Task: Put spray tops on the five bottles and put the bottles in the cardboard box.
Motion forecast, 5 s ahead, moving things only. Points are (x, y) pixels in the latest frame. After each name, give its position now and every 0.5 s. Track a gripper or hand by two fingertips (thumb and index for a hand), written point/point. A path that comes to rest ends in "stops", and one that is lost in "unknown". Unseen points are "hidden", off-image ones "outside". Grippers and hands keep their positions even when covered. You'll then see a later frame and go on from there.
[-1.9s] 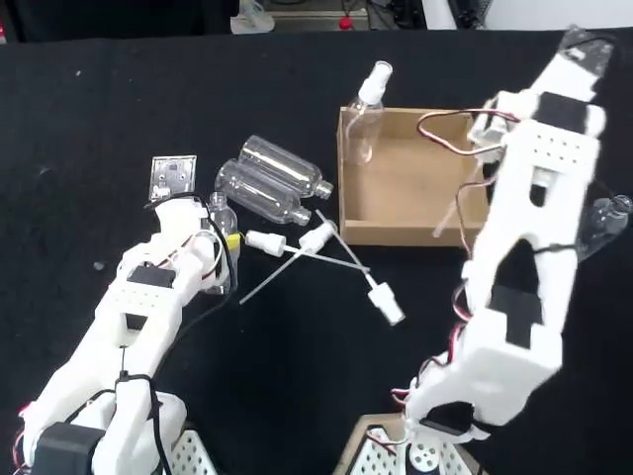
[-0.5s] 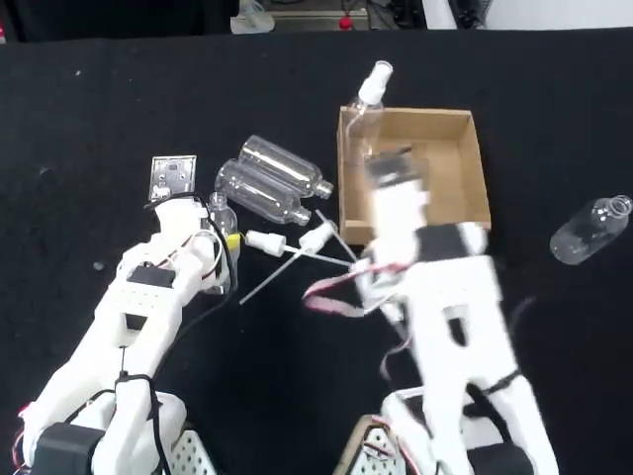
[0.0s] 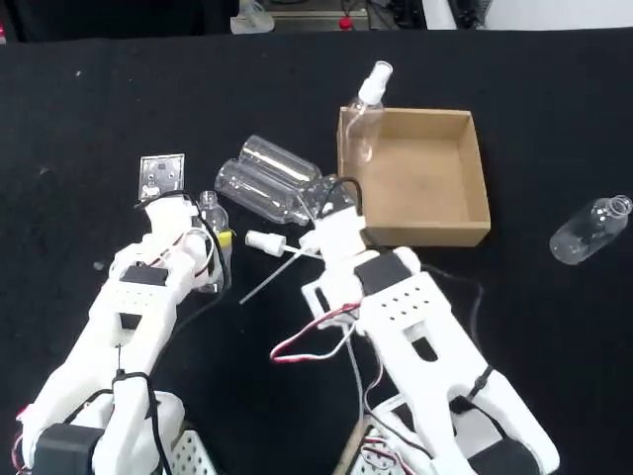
white spray top with tube: (349, 339) (349, 339) (349, 339) (349, 339) (349, 339) (349, 339) (314, 339) (228, 298) (47, 297) hidden hidden
clear plastic bottle: (211, 243) (206, 253) stops
left gripper: (191, 236)/(232, 236) (184, 240)/(230, 242) (194, 235)/(241, 237) (291, 284)/(332, 295) (320, 297)/(366, 305) (333, 300)/(378, 309) (323, 302)/(345, 311) (256, 261)/(277, 271) (59, 247)/(81, 247) (30, 305)/(51, 297) (34, 315)/(53, 307)
right gripper: (326, 301)/(356, 292) (408, 267)/(440, 265) (509, 289)/(539, 298) (550, 315)/(577, 329) (557, 335)/(584, 349) (559, 338)/(586, 353) (559, 338)/(586, 353) (559, 338)/(586, 353) (552, 332)/(580, 346) (450, 312)/(482, 318) (374, 307)/(402, 294)

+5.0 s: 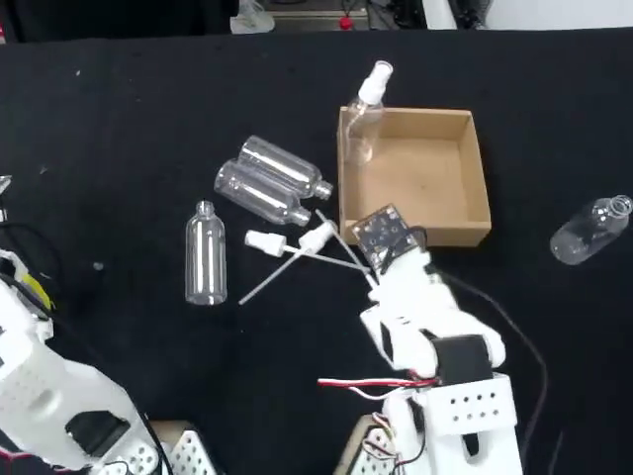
white spray top with tube: hidden hidden hidden hidden (138, 273) (154, 277) (157, 277) (164, 277) stops
clear plastic bottle: (590, 231) (590, 231) (590, 231) (590, 231) (590, 231) (590, 231) (590, 231) (590, 231) (590, 231) (590, 231) (591, 214)
left gripper: (34, 315)/(53, 307) (43, 324)/(62, 317) (32, 308)/(51, 301) (57, 264)/(78, 260) (137, 232)/(160, 233) (153, 236)/(177, 237) (156, 236)/(180, 238) (163, 236)/(186, 238) stops
right gripper: (374, 307)/(402, 294) (374, 307)/(402, 294) (407, 288)/(444, 281) (493, 247)/(541, 253) (566, 221)/(613, 237) (573, 214)/(619, 237) (573, 211)/(617, 234) (568, 208)/(615, 232) (571, 202)/(613, 228) (574, 198)/(611, 224) (576, 189)/(612, 212)

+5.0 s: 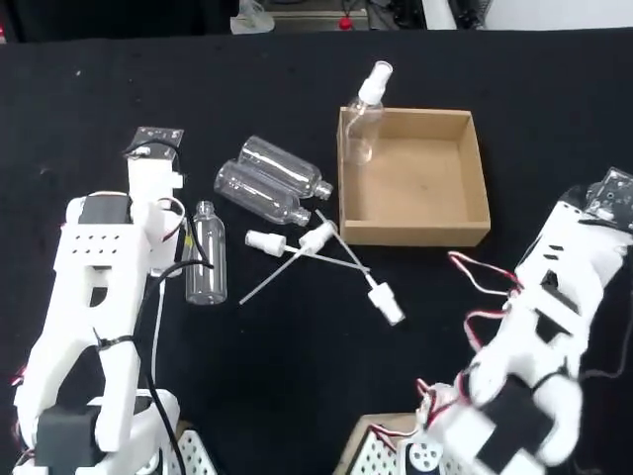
white spray top with tube: (165, 276) (161, 249) (163, 244) (165, 239) (172, 202) (204, 152) (236, 159) (268, 166) (281, 169) (264, 164) (294, 182)
clear plastic bottle: (591, 214) (474, 206) (367, 224) (315, 246) (314, 256) (311, 264) (310, 260) stops
left gripper: (165, 236)/(188, 238) (158, 204)/(182, 206) (158, 200)/(183, 201) (160, 197)/(185, 198) (163, 165)/(191, 167) (187, 128)/(228, 131) (219, 135)/(263, 141) (250, 142)/(297, 151) (263, 145)/(311, 157) (243, 138)/(298, 149) (279, 161)/(325, 176)
right gripper: (576, 189)/(612, 212) (448, 187)/(499, 190) (339, 214)/(390, 197) (290, 240)/(335, 219) (291, 247)/(336, 225) (288, 257)/(334, 234) (286, 255)/(332, 230) stops

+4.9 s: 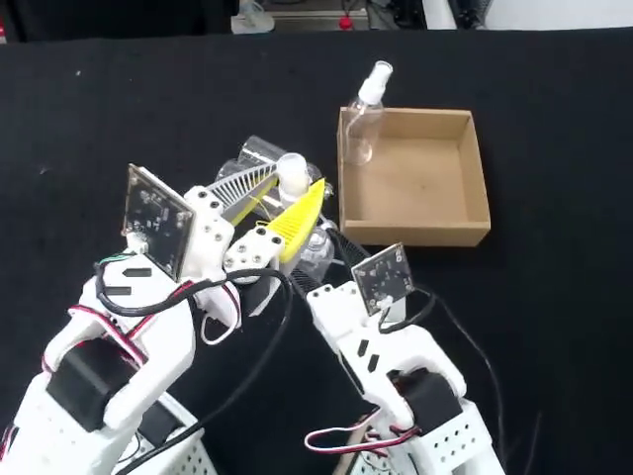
white spray top with tube: (294, 184) (296, 175) (318, 236) (359, 220) (426, 160) (434, 100) (433, 91) (426, 90) (417, 92) (411, 91) (411, 91)
clear plastic bottle: (309, 257) (309, 257) (309, 257) (349, 242) (413, 184) (420, 128) (419, 121) (413, 122) (406, 126) (401, 126) (401, 126)
left gripper: (278, 163)/(324, 178) (282, 153)/(325, 168) (305, 177)/(358, 207) (219, 172)/(274, 189) (170, 195)/(221, 201) (191, 208)/(239, 216) stops
right gripper: (284, 253)/(328, 229) (284, 253)/(328, 229) (284, 253)/(328, 229) (323, 234)/(373, 215) (386, 171)/(443, 163) (397, 116)/(444, 113) (400, 108)/(441, 107) (395, 111)/(434, 110) (390, 116)/(428, 113) (384, 115)/(422, 113) (384, 115)/(422, 113)
human hand: outside outside outside outside outside outside outside (475, 473)/(487, 470) (448, 473)/(469, 464) (450, 473)/(470, 465) (457, 473)/(475, 468)

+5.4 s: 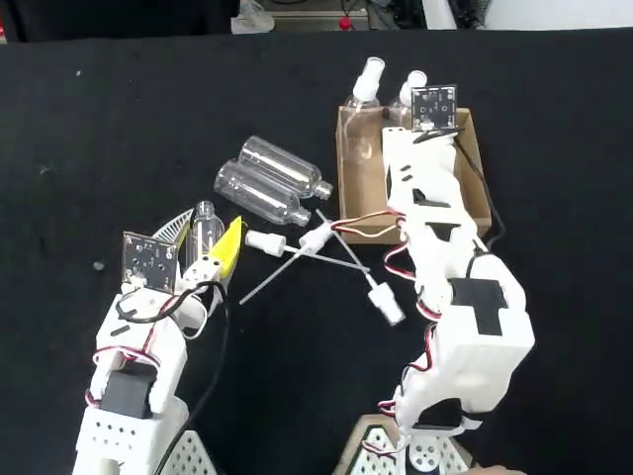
right gripper: (384, 115)/(422, 113) (385, 115)/(425, 114) (389, 117)/(430, 117) (395, 121)/(437, 123) (390, 145)/(424, 143) (363, 150)/(391, 145) (353, 150)/(377, 144) (351, 151)/(373, 145) (350, 154)/(373, 148) (362, 148)/(386, 144) (418, 144)/(439, 146)

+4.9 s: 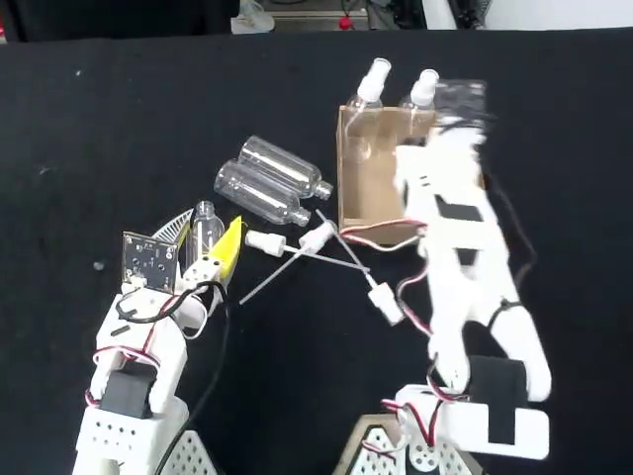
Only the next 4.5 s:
white spray top with tube: (423, 92) (423, 92) (423, 92) (423, 92) (423, 92) (418, 91) (413, 91) stops
left gripper: (193, 209)/(241, 216) (193, 209)/(241, 216) (193, 209)/(241, 216) (193, 209)/(241, 216) (193, 209)/(241, 216) (193, 209)/(241, 216) (193, 209)/(241, 216) (193, 209)/(241, 216) (193, 209)/(241, 216) (153, 206)/(198, 201)
right gripper: (411, 140)/(435, 141) (442, 164)/(456, 170) (440, 155)/(454, 161) (436, 158)/(450, 164) (424, 156)/(438, 162) (421, 154)/(435, 160) (417, 154)/(431, 160) (415, 154)/(429, 160) (421, 158)/(435, 164) (435, 169)/(449, 174)
human hand: outside (556, 473)/(552, 466) (530, 473)/(520, 452) (510, 473)/(498, 451) (485, 473)/(478, 453) (479, 473)/(470, 456) (475, 473)/(466, 456) (481, 473)/(474, 456) outside outside

